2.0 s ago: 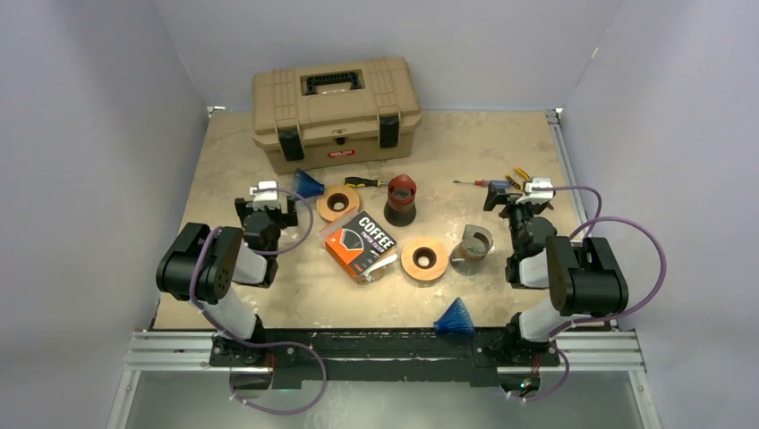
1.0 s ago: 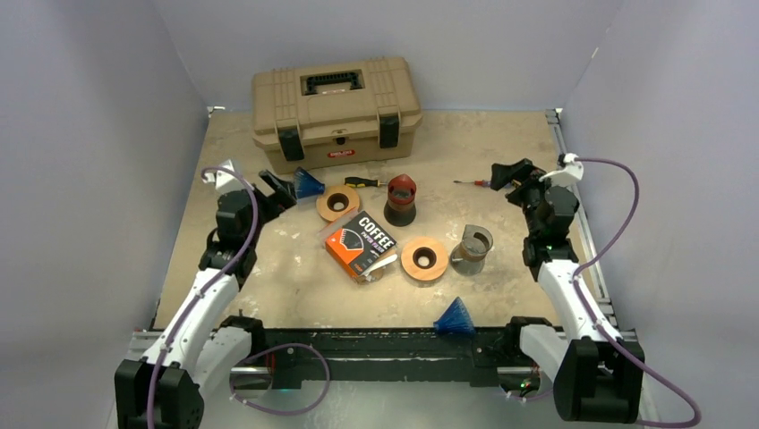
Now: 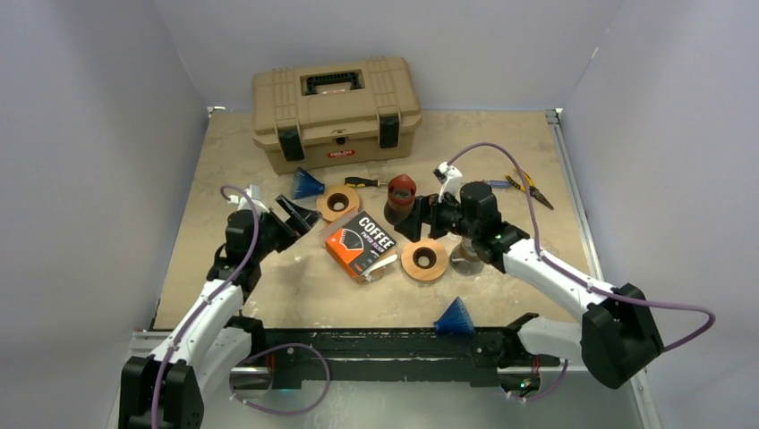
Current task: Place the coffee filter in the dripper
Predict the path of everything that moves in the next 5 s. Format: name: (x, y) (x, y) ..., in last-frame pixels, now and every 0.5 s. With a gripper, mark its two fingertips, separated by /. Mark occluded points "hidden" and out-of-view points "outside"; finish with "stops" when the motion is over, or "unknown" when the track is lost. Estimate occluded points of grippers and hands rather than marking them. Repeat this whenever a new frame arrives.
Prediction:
orange and black coffee filter box: (361, 247) (361, 247) (345, 251) (330, 256) (313, 263) (289, 274) stops
robot's left gripper: (299, 229)/(319, 213) (302, 213)/(322, 202) (306, 204)/(324, 200) (300, 208)/(322, 204) (294, 207)/(319, 204) (282, 207)/(310, 202) (272, 210)/(301, 200) (278, 209)/(308, 201) stops
robot's right gripper: (396, 226)/(420, 217) (387, 242)/(408, 237) (367, 250)/(385, 244) (340, 263)/(357, 254) (323, 248)/(344, 241) (292, 267)/(312, 254) (311, 232)/(334, 218) (378, 178)/(405, 173) (413, 181)/(439, 182) (408, 182)/(430, 182) (390, 194)/(409, 191)

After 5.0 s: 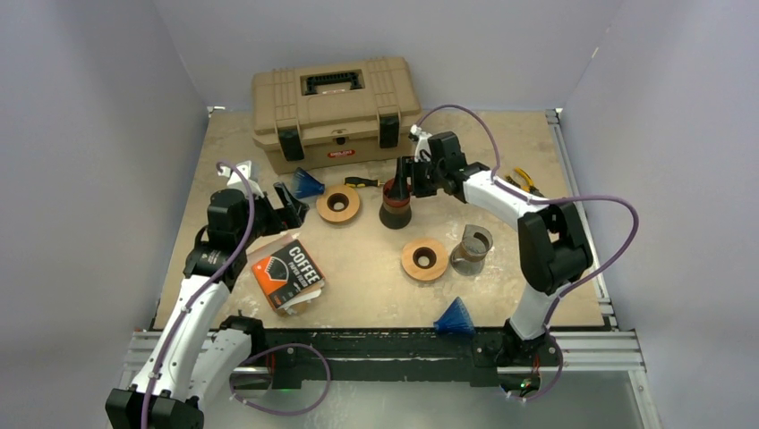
red-topped dark carafe: (396, 204) (389, 210) (387, 214) (386, 219) (383, 229) (376, 239) stops
robot's left gripper: (275, 212)/(307, 206) (276, 214)/(307, 207) (278, 215)/(309, 208) (281, 217)/(312, 210) (282, 217)/(312, 211) (284, 218)/(314, 211) (286, 219)/(316, 212) (287, 223)/(314, 213) (310, 206)/(338, 197) stops
robot's right gripper: (390, 194)/(408, 192) (386, 198)/(400, 195) (387, 202)/(399, 198) (394, 201)/(397, 201) (397, 209)/(397, 208) (381, 219)/(386, 217) (376, 212)/(388, 206) (404, 200)/(415, 198) (403, 209)/(413, 207) stops

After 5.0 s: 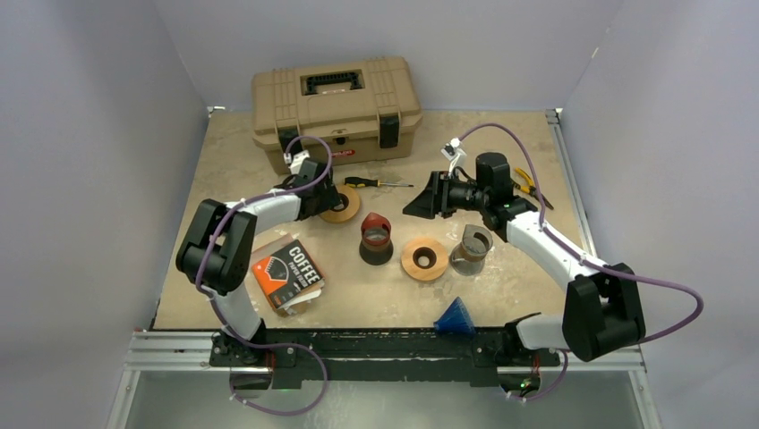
wooden ring holder: (338, 204) (341, 203) (349, 198) (359, 191) (371, 200) (382, 206) (383, 207) (385, 210) (391, 207) stops
robot's left gripper: (313, 210)/(335, 201) (321, 209)/(333, 204) (331, 202)/(343, 197) (339, 189)/(349, 185) (356, 201)/(368, 200) (364, 203)/(376, 202) (359, 202)/(379, 202) (352, 198)/(380, 199) (324, 186)/(354, 183) (343, 194)/(367, 198) (359, 201)/(373, 210)
robot's right gripper: (403, 210)/(413, 207) (403, 209)/(414, 207) (404, 208)/(415, 205) (404, 205)/(417, 201) (402, 201)/(415, 195) (395, 205)/(400, 204) (396, 205)/(398, 205) (398, 208)/(400, 207) (404, 206)/(405, 205) (412, 206)/(413, 205) (413, 207)/(413, 205)

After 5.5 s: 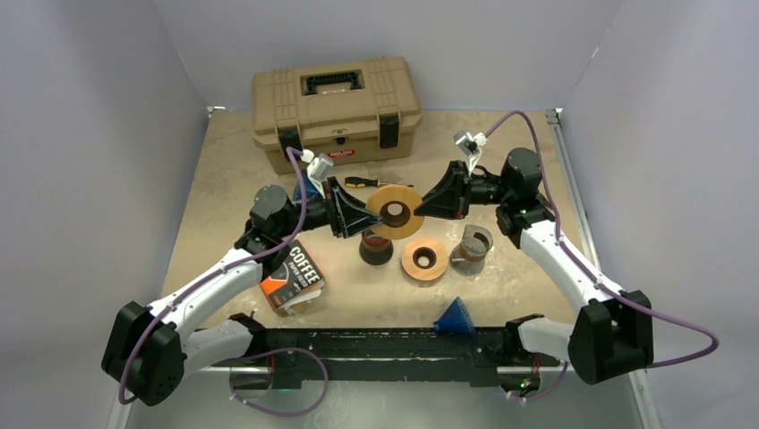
wooden ring holder: (395, 212) (394, 216) (390, 220) (387, 219) (389, 215) (386, 211) (380, 211) (374, 217) (375, 219) stops
robot's left gripper: (380, 212)/(383, 218) (378, 216)/(380, 220) (376, 218)/(378, 220) (372, 216)/(373, 217) (377, 212)/(379, 212) (372, 208)/(374, 207) (368, 209)/(370, 208) (361, 214)/(362, 213) (363, 216)/(364, 215) stops
robot's right gripper: (414, 209)/(414, 207) (414, 212)/(413, 210) (414, 217)/(413, 203) (413, 212)/(419, 191) (414, 205)/(425, 186) stops

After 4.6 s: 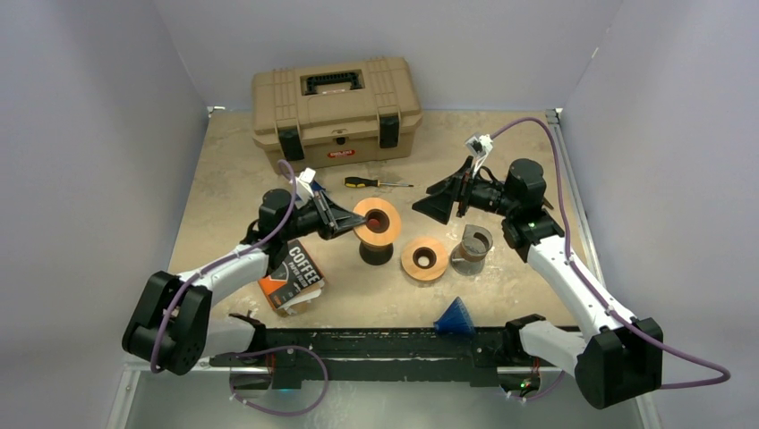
red-topped dark carafe: (376, 239) (375, 239) (372, 239) (369, 239) (364, 239) (359, 239) (358, 239) (357, 239) (361, 239) (374, 240) (384, 242)
wooden ring holder: (376, 222) (376, 223) (373, 223) (370, 224) (365, 224) (360, 224) (358, 225) (357, 225) (361, 225) (375, 226) (385, 229)
robot's left gripper: (363, 221)/(364, 219) (362, 223)/(364, 220) (360, 223)/(365, 218) (355, 220)/(366, 213) (351, 220)/(364, 212) (344, 218)/(360, 211) (336, 220)/(355, 213) (332, 222)/(352, 216) (344, 229)/(359, 222) (358, 228)/(368, 221) (370, 229)/(378, 224)

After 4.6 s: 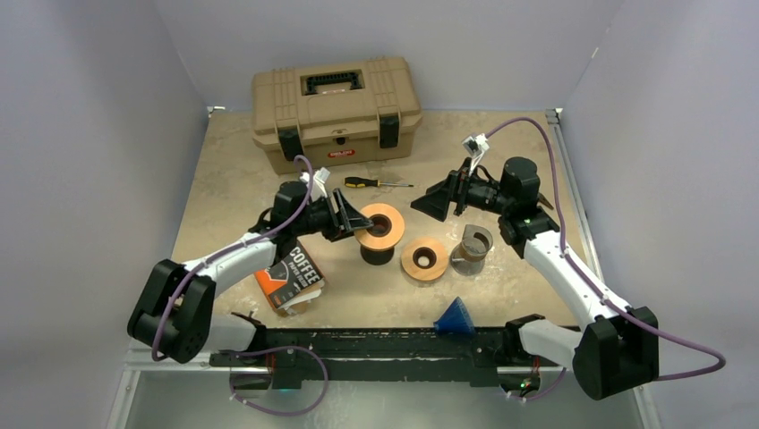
robot's left gripper: (362, 229)/(372, 223) (368, 229)/(379, 222) (350, 220)/(371, 211) (328, 214)/(352, 203) (318, 225)/(343, 215) (311, 235)/(339, 225) (307, 232)/(337, 222) (308, 212)/(338, 203) (294, 188)/(327, 181) (291, 188)/(323, 180) (299, 189)/(323, 183)

